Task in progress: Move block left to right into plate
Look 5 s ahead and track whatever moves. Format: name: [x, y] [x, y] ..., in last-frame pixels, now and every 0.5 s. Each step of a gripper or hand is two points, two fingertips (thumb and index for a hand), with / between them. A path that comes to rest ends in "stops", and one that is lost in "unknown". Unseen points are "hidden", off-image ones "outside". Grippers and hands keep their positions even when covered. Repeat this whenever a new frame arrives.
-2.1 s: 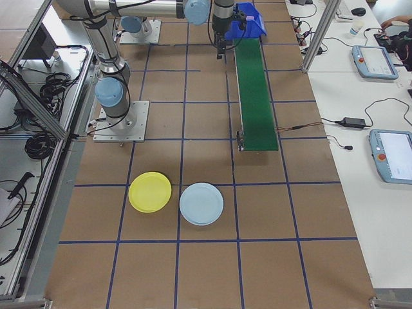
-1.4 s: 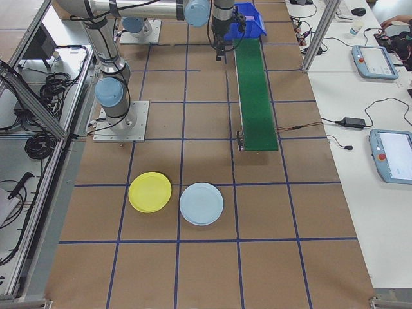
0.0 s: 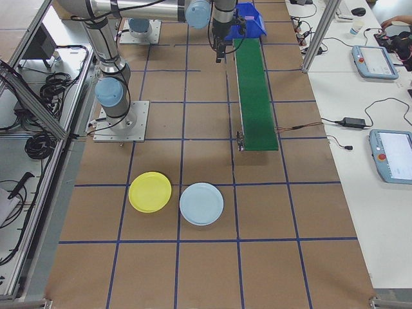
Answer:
robot's left gripper: [237, 4]/[230, 10] [233, 13]/[226, 17] [232, 17]/[225, 21] [234, 18]/[227, 22] [234, 19]/[227, 23] [234, 21]/[227, 25] [233, 22]/[226, 26] [231, 24]/[227, 27] [233, 21]/[229, 24] [237, 3]/[232, 7] outside
robot's right gripper: [216, 49]/[218, 62] [218, 49]/[220, 62] [218, 49]/[220, 62] [217, 49]/[219, 62] [220, 50]/[223, 63] [219, 50]/[222, 63] [218, 51]/[221, 64] [218, 51]/[220, 64] [219, 57]/[220, 62] [221, 59]/[221, 60] [223, 59]/[223, 59]

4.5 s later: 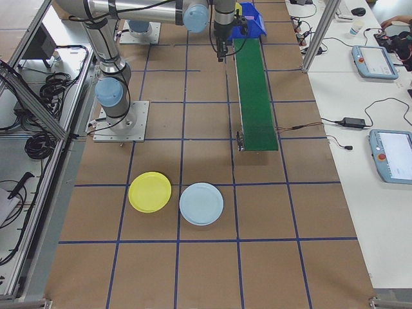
yellow block: [236, 10] [243, 12] [250, 14] [251, 23] [250, 33] [250, 42] [251, 46] [252, 50] [253, 53] [253, 57] hidden
human hand: [386, 27]/[382, 28] outside outside outside outside outside outside outside outside [388, 16]/[384, 13] [386, 21]/[381, 19]
robot's left gripper: [236, 5]/[232, 9] outside [251, 3]/[246, 7] [252, 17]/[245, 24] [253, 17]/[245, 24] [256, 5]/[249, 14] outside/[249, 7] [253, 6]/[247, 14] [251, 13]/[247, 20] [250, 21]/[249, 25] [252, 16]/[251, 19]
robot's right gripper: [221, 59]/[221, 60] [223, 59]/[223, 59] [220, 53]/[222, 64] [219, 53]/[221, 64] [219, 51]/[222, 64] [219, 52]/[222, 66] [226, 60]/[227, 75] [234, 65]/[232, 83] [241, 72]/[240, 90] [243, 83]/[241, 100] [247, 84]/[244, 102]

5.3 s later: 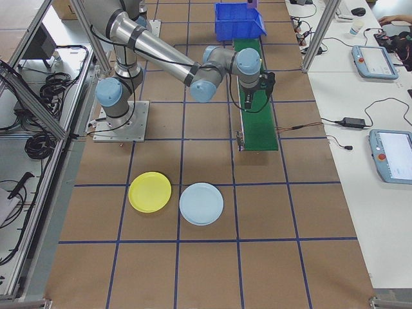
yellow block: hidden hidden hidden [256, 75] hidden hidden hidden [258, 95] [259, 100] [259, 104] [260, 108]
purple block: [252, 2] [253, 12] [254, 22] [252, 39] [252, 43] [252, 47] [253, 50] [253, 54] [254, 58] [255, 61] [255, 65]
robot's left gripper: outside/[253, 2] outside/[253, 4] [257, 18]/[254, 24] [254, 26]/[248, 34] [251, 12]/[245, 21] outside/[226, 0] outside/[223, 1] outside outside outside outside
robot's right gripper: [252, 87]/[249, 105] [258, 87]/[255, 105] [262, 89]/[260, 107] [263, 90]/[264, 107] [262, 91]/[263, 109] [261, 91]/[261, 109] [259, 92]/[259, 109] [261, 93]/[262, 110] [261, 94]/[263, 111] [258, 94]/[260, 111] [255, 99]/[257, 116]

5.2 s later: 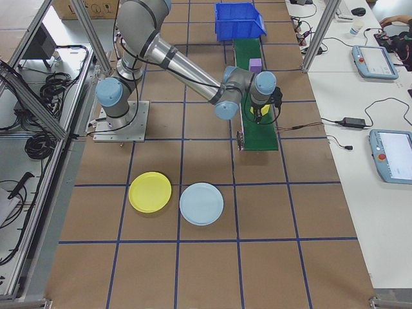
yellow block: [260, 109] [263, 115] [264, 116] [255, 124] [236, 139] [213, 153] [180, 166] [147, 179] stops
purple block: [256, 66] [256, 70] hidden hidden hidden [258, 89] [259, 93] [260, 98] [261, 103] [261, 109] [262, 113]
robot's right gripper: [254, 103]/[256, 117] [257, 116]/[258, 118] [258, 119]/[258, 120] [254, 117]/[254, 118] [239, 127]/[239, 128] [203, 156]/[203, 157] [162, 165]/[161, 167] [149, 165]/[143, 176] [149, 169]/[141, 184] [176, 162]/[171, 178] [221, 149]/[220, 164]

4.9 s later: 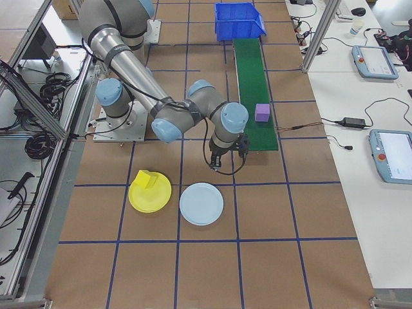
purple block: [262, 113] hidden hidden hidden hidden [267, 142] [258, 149] [248, 155] [238, 163] [224, 175] [210, 188]
robot's right gripper: [211, 151]/[210, 166] [242, 140]/[242, 154] [262, 127]/[259, 143] [268, 126]/[265, 146] [269, 129]/[266, 148] [270, 133]/[267, 145] [270, 142]/[269, 143] [262, 145]/[262, 147] [238, 163]/[238, 166] [209, 184]/[209, 190] [197, 185]/[195, 201]

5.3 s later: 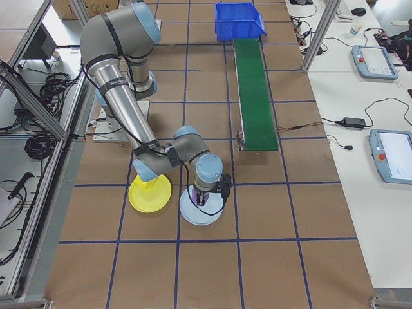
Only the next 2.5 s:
robot's right gripper: [202, 182]/[199, 203] [215, 170]/[214, 191] [234, 126]/[233, 144] [230, 84]/[231, 100] [230, 57]/[234, 71] [229, 50]/[233, 64]

